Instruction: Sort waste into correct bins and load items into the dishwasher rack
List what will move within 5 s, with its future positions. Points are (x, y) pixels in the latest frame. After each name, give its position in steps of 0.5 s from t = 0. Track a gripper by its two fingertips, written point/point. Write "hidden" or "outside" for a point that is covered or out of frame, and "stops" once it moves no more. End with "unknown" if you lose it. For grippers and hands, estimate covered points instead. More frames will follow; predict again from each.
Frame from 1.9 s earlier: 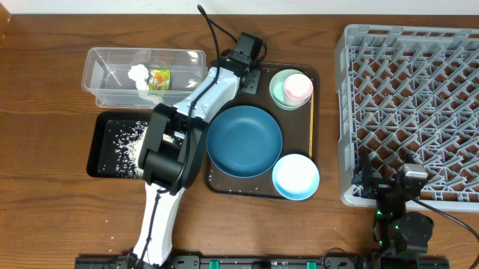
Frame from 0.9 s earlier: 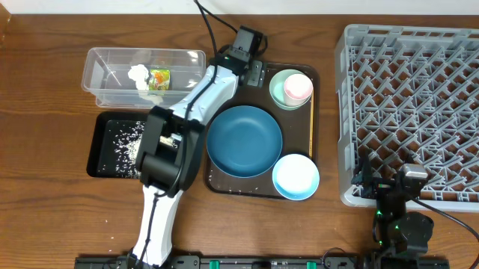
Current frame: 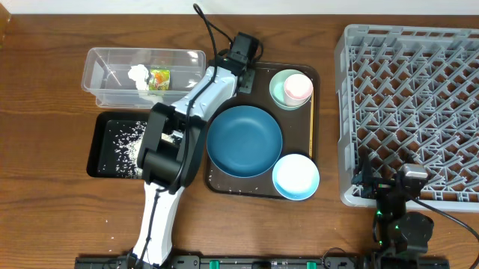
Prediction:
robot's left gripper: (234, 77)/(235, 77) (204, 33)/(205, 33) (139, 59)/(146, 54) (132, 70)/(151, 52) (72, 85)/(91, 56) (22, 135)/(37, 98) (19, 137)/(33, 100) stops
robot's right gripper: (364, 151)/(404, 155) (364, 151)/(404, 155) (364, 151)/(404, 155) (364, 151)/(404, 155) (364, 151)/(404, 155) (364, 151)/(404, 155) (364, 150)/(404, 155) (360, 147)/(368, 151) (363, 155)/(359, 148) (336, 134)/(362, 137) (261, 173)/(296, 156)

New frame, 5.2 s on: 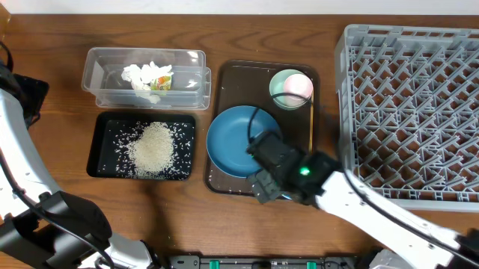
light blue bowl: (296, 177) (296, 177) (296, 177) (325, 148) (355, 118) (379, 101) (394, 102) (409, 104) (411, 101) stops
robot's right gripper: (258, 184)/(289, 163) (269, 190)/(286, 178) (272, 192)/(282, 185) (279, 190)/(279, 190) (306, 147)/(306, 147) (377, 89)/(377, 89) (393, 88)/(393, 88) (413, 98)/(413, 98) (414, 96)/(414, 96) (409, 95)/(409, 95) (407, 99)/(407, 99)

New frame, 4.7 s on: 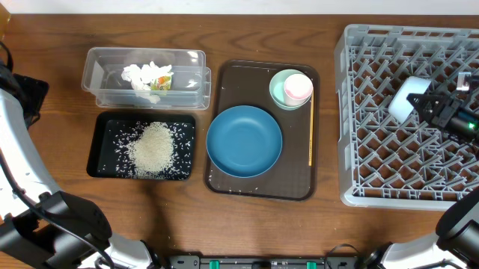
light blue bowl: (409, 99) (414, 102) (419, 105) (418, 123) (419, 123) (419, 124) (420, 127) (419, 131) stops
robot's right gripper: (408, 97)/(408, 97) (407, 99)/(407, 99) (414, 108)/(415, 111) (434, 112)/(443, 121) (444, 102)/(444, 103) (435, 101)/(435, 101) (429, 124)/(429, 124) (422, 112)/(428, 119) (309, 104)/(326, 107) (214, 157)/(238, 140) (215, 171)/(230, 154)

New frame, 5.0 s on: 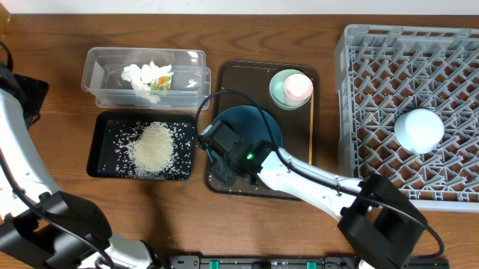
dark blue plate: (244, 141) (244, 141) (246, 143) (321, 114) (396, 85) (441, 64) (443, 55) (445, 46) (448, 45) (453, 50) (459, 53)
robot's right gripper: (215, 171)/(230, 154) (215, 183)/(226, 170) (221, 171)/(221, 171) (221, 144)/(221, 144) (365, 59)/(365, 59) (440, 51)/(440, 51) (453, 43)/(453, 43) (439, 46)/(439, 46) (453, 53)/(453, 53) (472, 61)/(473, 61) outside

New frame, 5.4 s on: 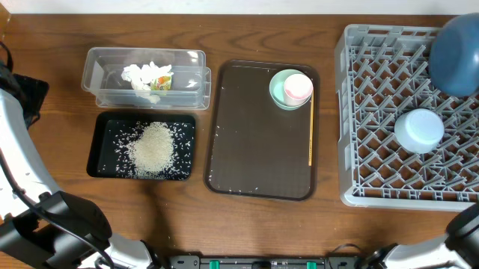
dark blue plate: (464, 54) (473, 71) (472, 77) stops
pink cup: (297, 89) (297, 89) (297, 89) (297, 89) hidden hidden (297, 87) (296, 80) (367, 68) (437, 91) (436, 97)
robot's right gripper: outside (459, 53)/(468, 59) (417, 49)/(443, 61) (312, 63)/(337, 61) (273, 79)/(301, 74) (274, 89)/(290, 85) (281, 91)/(283, 90) (282, 81)/(282, 81) (365, 66)/(365, 66) (447, 84)/(447, 84) (456, 91)/(456, 91)

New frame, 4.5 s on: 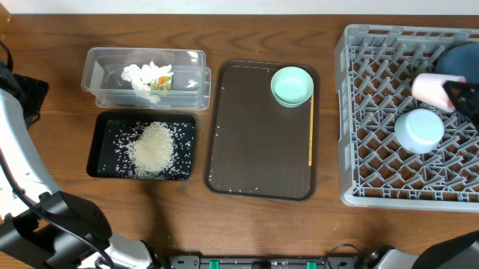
pink cup: (437, 91) (436, 97) (439, 102) (446, 102) (448, 98) (448, 95) (451, 98) (452, 113) (452, 120) stops
robot's right gripper: (447, 84)/(447, 84) (456, 91)/(456, 91) (455, 100)/(455, 100) (457, 100)/(457, 100) (461, 98)/(461, 98) (453, 102)/(453, 102) (465, 111)/(465, 111) outside (437, 91)/(441, 96) (298, 77)/(323, 74) (267, 78)/(292, 68)

